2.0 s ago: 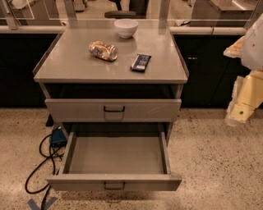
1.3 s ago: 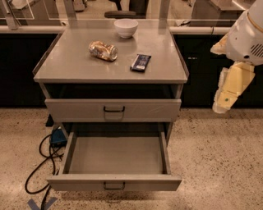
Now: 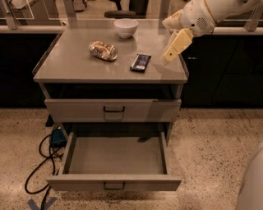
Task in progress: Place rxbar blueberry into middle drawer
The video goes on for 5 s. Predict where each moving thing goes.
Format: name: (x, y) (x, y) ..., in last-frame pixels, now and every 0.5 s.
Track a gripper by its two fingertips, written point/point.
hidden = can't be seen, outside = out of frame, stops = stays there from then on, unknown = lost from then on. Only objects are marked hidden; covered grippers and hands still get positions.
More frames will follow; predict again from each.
robot gripper with yellow fingers: (164, 62)/(163, 23) (163, 60)/(165, 22) (155, 54)/(161, 16) (154, 53)/(160, 19) (155, 50)/(161, 18) (158, 59)/(167, 27) (161, 67)/(173, 36) (160, 69)/(172, 39) (162, 71)/(171, 45) (151, 71)/(160, 45) (141, 72)/(150, 46)

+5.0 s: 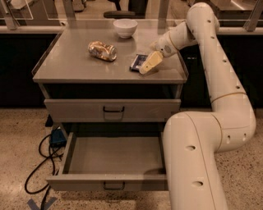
dark blue rxbar blueberry bar: (141, 63) (141, 63) (141, 63) (140, 63) (138, 63) (142, 60) (154, 50) (177, 33) (180, 32) (182, 38) (191, 47)
robot gripper with yellow fingers: (141, 72)/(150, 46) (140, 74)/(148, 50) (138, 74)/(145, 52) (138, 72)/(143, 55) (138, 69)/(141, 56) (141, 65)/(144, 53) (153, 57)/(152, 42) (175, 42)/(178, 25) (178, 41)/(182, 23) (180, 48)/(184, 28) (189, 59)/(195, 35)

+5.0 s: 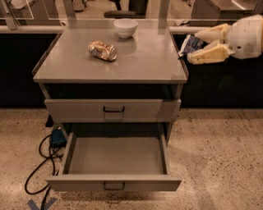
dark blue rxbar blueberry bar: (191, 47) (184, 70) (182, 78) (168, 101) (159, 119) (152, 134) (145, 150) (142, 153) (139, 153) (136, 153) (134, 153)
robot gripper with yellow fingers: (189, 59)/(195, 35) (181, 82)/(187, 59) (178, 89)/(184, 67) (166, 110)/(171, 89) (157, 127)/(162, 108) (149, 142)/(155, 124) (142, 157)/(148, 140) (139, 161)/(145, 144) (136, 161)/(143, 145) (134, 161)/(140, 145) (131, 160)/(136, 146)

